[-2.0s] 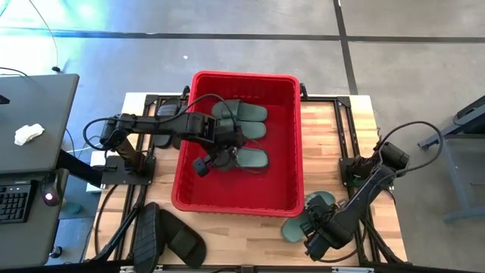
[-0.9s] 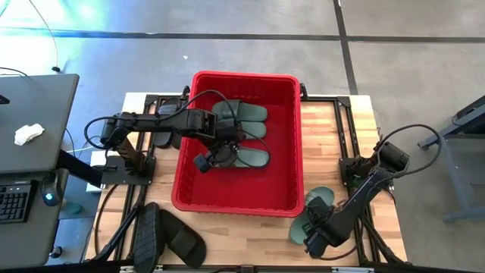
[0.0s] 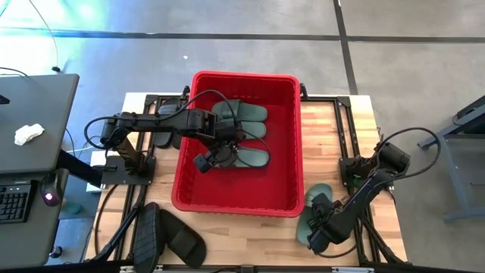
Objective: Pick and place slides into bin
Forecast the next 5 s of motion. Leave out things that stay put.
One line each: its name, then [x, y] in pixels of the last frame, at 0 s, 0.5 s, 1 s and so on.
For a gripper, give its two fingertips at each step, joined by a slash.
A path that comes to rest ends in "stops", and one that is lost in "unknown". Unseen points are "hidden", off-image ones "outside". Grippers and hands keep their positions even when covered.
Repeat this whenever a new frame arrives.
green slide sandal: [314, 215] [316, 214] [324, 224] [316, 251] [296, 231] [274, 189] [269, 154] [270, 133] [264, 131] stops
robot's left gripper: [232, 156]/[225, 162] [235, 155]/[227, 162] [238, 158]/[230, 164] [243, 173]/[234, 178] [242, 160]/[236, 165] [219, 149]/[217, 152] [213, 122]/[212, 125] [226, 114]/[226, 118] [234, 114]/[235, 117] [237, 117]/[238, 121] [237, 121]/[237, 122]
robot's right gripper: [326, 213]/[334, 209] [328, 208]/[329, 208] [335, 216]/[335, 216] [330, 246]/[330, 246] [303, 217]/[303, 217] [278, 170]/[278, 170] [275, 136]/[275, 136] [276, 113]/[276, 113] [270, 118]/[270, 118] [267, 117]/[267, 117] [265, 121]/[265, 121]

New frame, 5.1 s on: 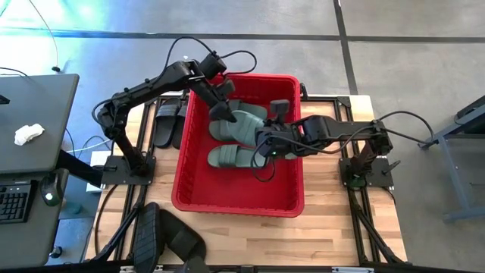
green slide sandal: [261, 134] [238, 149] [225, 159] [231, 164] [240, 176] [239, 178] [240, 180] [240, 180] [238, 179] stops
robot's left gripper: [236, 122]/[236, 123] [215, 129]/[216, 131] [210, 148]/[211, 149] [212, 156]/[213, 157] [217, 165]/[218, 166] [219, 169]/[220, 171] [218, 172]/[219, 174] [217, 170]/[217, 175] [218, 166]/[217, 177] [215, 162]/[210, 169] [218, 166]/[211, 167]
robot's right gripper: [265, 122]/[265, 122] [279, 129]/[280, 119] [291, 133]/[292, 124] [294, 151]/[292, 142] [294, 161]/[291, 153] [290, 160]/[288, 153] [291, 157]/[290, 149] [291, 157]/[290, 149] [292, 157]/[290, 149] [284, 156]/[283, 149] [281, 157]/[280, 150]

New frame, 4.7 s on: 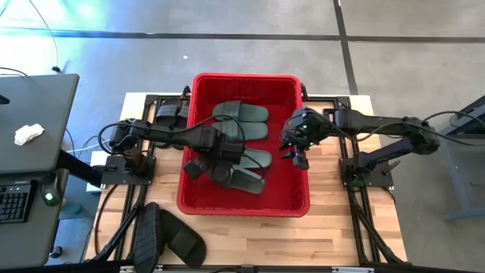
robot's left gripper: [213, 158]/[207, 163] [223, 168]/[215, 168] [220, 165]/[213, 164] [222, 170]/[214, 170] [226, 172]/[219, 173] [231, 150]/[225, 154] [228, 96]/[225, 103] [222, 56]/[221, 65] stops
robot's right gripper: [280, 157]/[279, 150] [281, 160]/[281, 153] [281, 157]/[280, 150] [280, 156]/[280, 149] [280, 159]/[280, 153] [275, 162]/[274, 157] [266, 167]/[265, 162] [254, 174]/[254, 169] [256, 181]/[256, 177] stops

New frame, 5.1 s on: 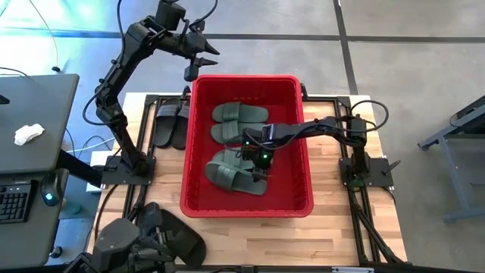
green slide sandal: [236, 177] [243, 179] stops
robot's right gripper: [254, 181]/[254, 179] [259, 177]/[259, 176] [264, 176]/[263, 175] [262, 177]/[261, 177] [263, 177]/[263, 176] [263, 177]/[262, 175] [262, 175]/[260, 170] [262, 177]/[260, 170] [259, 172]/[257, 165] [252, 164]/[251, 164] [249, 170]/[249, 170]

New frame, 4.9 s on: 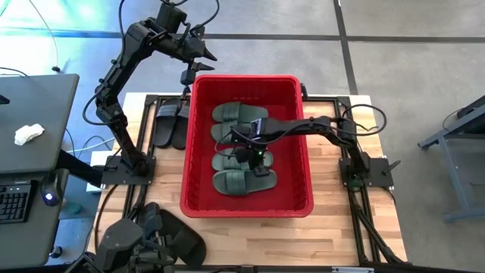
green slide sandal: [245, 181] [244, 182] [244, 183] [244, 186] [244, 188] [244, 193] [244, 196] stops
red plastic bin: [246, 147] [246, 148] [246, 150] [246, 152] [246, 155] [246, 159] stops
green slide sandal: [242, 159] [242, 160] [242, 161] [242, 164] [242, 166] [242, 170] stops
green slide sandal: [239, 132] [239, 132] [240, 134] [240, 136] [240, 138] [241, 141] stops
green slide sandal: [240, 113] [240, 114] [240, 115] [241, 117] [241, 119] [241, 122] stops
robot's left gripper: [216, 61]/[215, 69] [216, 61]/[215, 69] [216, 61]/[215, 69] [216, 61]/[214, 69] [212, 79]/[209, 86] stops
robot's right gripper: [250, 170]/[250, 170] [248, 173]/[248, 173] [249, 179]/[249, 179] [249, 181]/[249, 181] [249, 172]/[249, 172] [250, 183]/[250, 183] [249, 184]/[249, 184] [249, 171]/[249, 171] [254, 181]/[254, 181] [260, 184]/[257, 179] [261, 190]/[258, 184]

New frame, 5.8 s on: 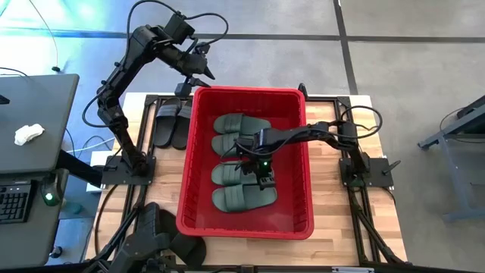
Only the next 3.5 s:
robot's left gripper: [214, 80]/[211, 88] [214, 80]/[211, 87] [212, 82]/[209, 89] [206, 81]/[204, 89] [188, 67]/[189, 74] [213, 88]/[212, 94] [237, 89]/[233, 97] [225, 80]/[223, 88]
robot's right gripper: [261, 190]/[258, 185] [258, 182]/[256, 177] [259, 151]/[258, 147] [264, 122]/[263, 121] [270, 114]/[270, 114] [268, 106]/[268, 106] [255, 69]/[255, 69] [307, 65]/[307, 65]

